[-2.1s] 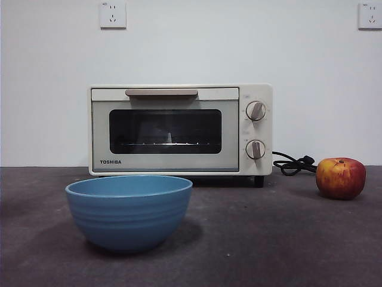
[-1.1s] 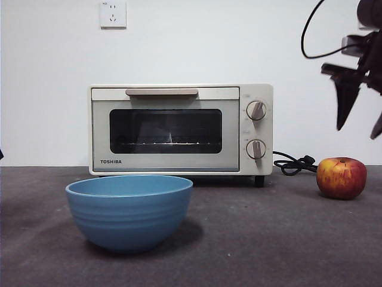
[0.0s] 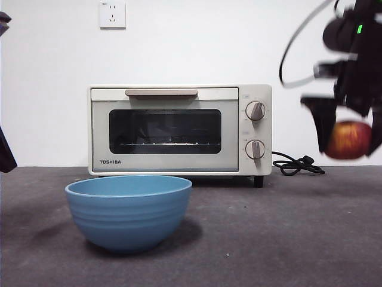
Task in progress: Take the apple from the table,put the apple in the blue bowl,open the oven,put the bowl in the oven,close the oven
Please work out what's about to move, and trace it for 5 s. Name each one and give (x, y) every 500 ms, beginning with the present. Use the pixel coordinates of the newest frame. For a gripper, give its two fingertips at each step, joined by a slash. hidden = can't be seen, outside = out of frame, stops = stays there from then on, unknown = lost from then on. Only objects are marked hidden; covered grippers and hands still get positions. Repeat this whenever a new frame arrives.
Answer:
red and yellow apple: (347, 140) (265, 73) (142, 63) (133, 179) (140, 200) (137, 202) (130, 205) stops
oven door with glass window: (165, 130) (165, 130) (165, 130) (165, 130) (165, 130) (165, 130) (165, 130) (165, 130) (165, 130) (164, 130) (162, 137)
left gripper: (17, 166)/(10, 172) (17, 166)/(10, 172) (2, 171)/(0, 173) (12, 81)/(7, 85) (16, 66)/(11, 70) (10, 71)/(6, 75) (37, 63)/(33, 67) (106, 53)/(102, 57) (147, 71)/(145, 74) (152, 90)/(149, 93) (146, 112)/(143, 115)
right gripper: (322, 152)/(368, 155) (233, 83)/(279, 102) (97, 70)/(165, 105) (87, 199)/(162, 207) (79, 199)/(167, 214) (80, 167)/(169, 187) (147, 76)/(222, 96) (253, 18)/(307, 25) outside (310, 56)/(315, 62) (307, 57)/(312, 64)

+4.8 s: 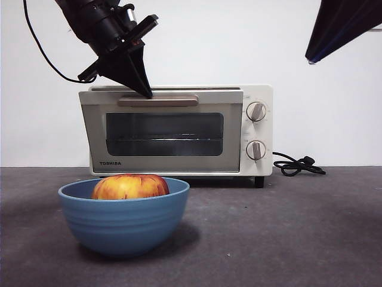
red and yellow apple: (130, 205) (130, 205) (130, 205) (130, 205) (130, 205) (130, 205) (127, 162) (149, 121) (179, 119) (190, 123) (187, 125)
blue bowl: (123, 216) (123, 216) (123, 216) (123, 216) (123, 216) (123, 216) (119, 174) (141, 130) (174, 126) (185, 129) (184, 131)
oven door with glass window: (163, 131) (160, 148) (156, 176) stops
left gripper: (152, 96)/(150, 99) (134, 139)/(131, 142) (117, 166)/(113, 169) (106, 132)/(102, 136) outside outside outside outside outside outside outside
right gripper: (306, 57)/(312, 63) (307, 57)/(312, 64) (301, 55)/(306, 62) (261, 62)/(270, 69) (194, 128)/(221, 139) (173, 183)/(198, 193) (172, 162)/(182, 167) (180, 127)/(184, 130) (203, 126)/(205, 129) (213, 129)/(215, 131) (210, 130)/(223, 134)

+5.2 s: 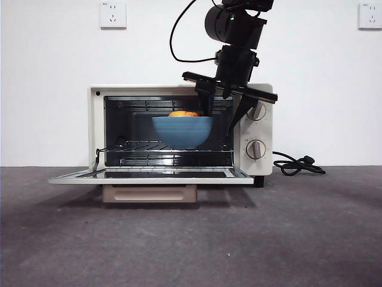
red and yellow apple: (184, 125) (184, 125) (184, 125) (184, 125) (184, 125) (184, 125) (184, 125) (185, 124) (186, 120) stops
blue bowl: (183, 132) (183, 132) (183, 132) (183, 132) (183, 132) (183, 132) (183, 132) (183, 131) (185, 127) stops
oven door with glass window: (156, 178) (156, 178) (156, 178) (156, 178) (156, 178) (156, 178) (156, 178) (157, 176) (158, 161) (163, 136) (165, 129)
left gripper: outside outside outside outside (23, 97)/(16, 101) (37, 140)/(31, 144) (48, 173)/(43, 177) (57, 191)/(53, 195) (70, 170)/(67, 174) (91, 123)/(90, 125) (84, 63)/(82, 66)
right gripper: (208, 131)/(227, 136) (211, 117)/(233, 122) (220, 75)/(241, 78) (253, 21)/(268, 22) (302, 4)/(306, 7) (347, 10)/(351, 14) outside outside outside outside outside

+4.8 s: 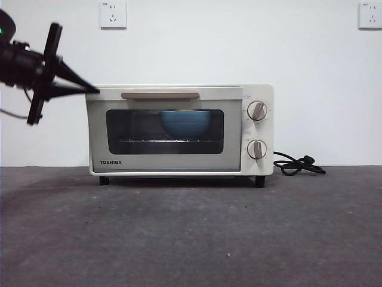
left gripper: (100, 90)/(98, 93) (64, 29)/(62, 32) outside outside outside outside outside outside outside outside outside

